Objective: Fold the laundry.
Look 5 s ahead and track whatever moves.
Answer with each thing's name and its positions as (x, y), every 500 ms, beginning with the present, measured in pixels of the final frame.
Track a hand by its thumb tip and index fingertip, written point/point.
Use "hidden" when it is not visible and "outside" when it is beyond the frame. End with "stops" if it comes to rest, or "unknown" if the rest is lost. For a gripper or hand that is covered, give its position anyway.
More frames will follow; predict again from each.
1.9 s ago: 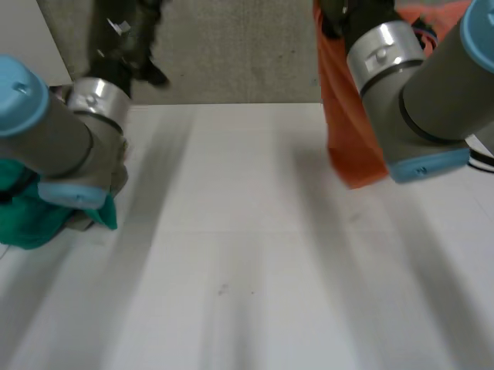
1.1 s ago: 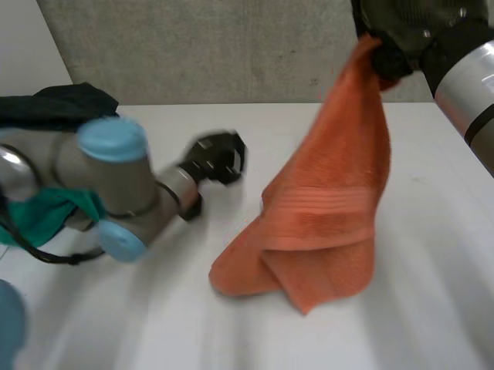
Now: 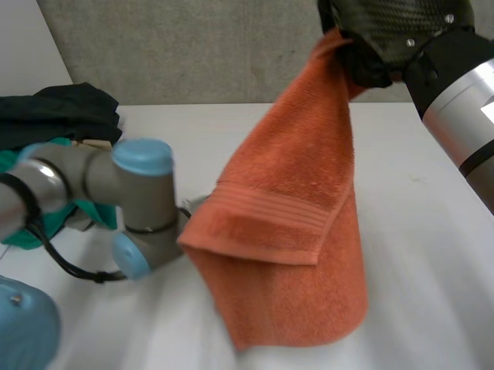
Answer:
orange towel: (292, 214) (306, 171) (317, 199) (311, 199) (293, 206) (283, 210) (281, 188) (273, 135) (265, 82) (272, 203) (276, 205)
left robot hand: (243, 224)/(253, 208) (231, 187)/(242, 124) (225, 197)/(235, 145) (255, 163)/(262, 148) (220, 230)/(233, 196) (194, 247)/(212, 199) (184, 196)/(202, 150) (179, 154)/(190, 121) (173, 111)/(178, 92) (153, 222)/(158, 173) (151, 268)/(153, 228)
right robot hand: (341, 51)/(328, 32) (361, 83)/(347, 66) (341, 105)/(326, 88) (335, 89)/(323, 74) (340, 174)/(320, 154) (352, 225)/(332, 185) (368, 202)/(355, 142) (374, 147)/(364, 105) (381, 92)/(373, 68) (370, 240)/(353, 223) (367, 242)/(350, 224)

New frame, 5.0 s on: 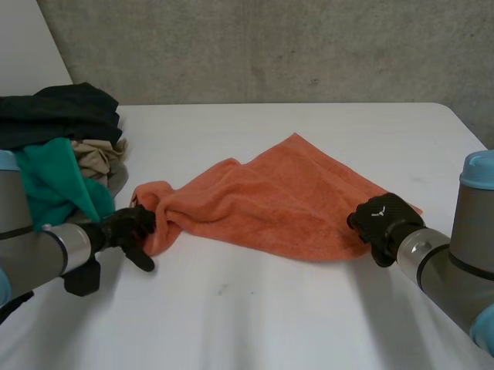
orange towel: (276, 205) (287, 228) (306, 248) (287, 230) (247, 103) (303, 112) (276, 156) (266, 180) (276, 176) (276, 176) (273, 172)
left robot hand: (151, 268)/(153, 228) (168, 240)/(166, 214) (148, 171)/(149, 154) (168, 92)/(172, 76) (127, 8)/(135, 0) (156, 126)/(161, 108) (155, 181)/(156, 167) (152, 196)/(150, 185) (152, 160)/(150, 150) (156, 151)/(154, 141) (154, 153)/(151, 142)
right robot hand: (367, 242)/(350, 224) (365, 301)/(337, 276) (394, 304)/(323, 233) (313, 196)/(276, 150) (361, 45)/(354, 25) (384, 142)/(373, 123) (380, 197)/(369, 180) (388, 233)/(380, 203) (401, 245)/(398, 201) (395, 246)/(391, 219) (394, 212)/(391, 193)

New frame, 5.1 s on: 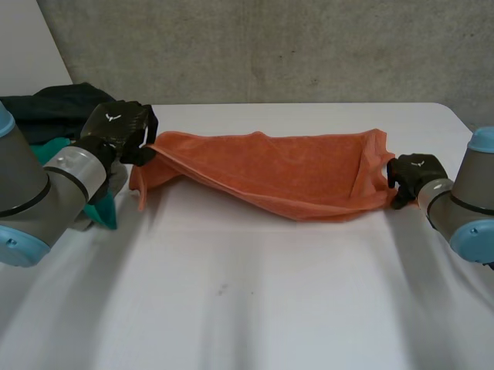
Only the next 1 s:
orange towel: (272, 171) (284, 153) (296, 135)
left robot hand: (153, 153)/(151, 143) (153, 119)/(154, 106) (152, 85)/(158, 69)
right robot hand: (394, 204)/(391, 187) (424, 151)/(420, 132) (453, 97)/(449, 77)

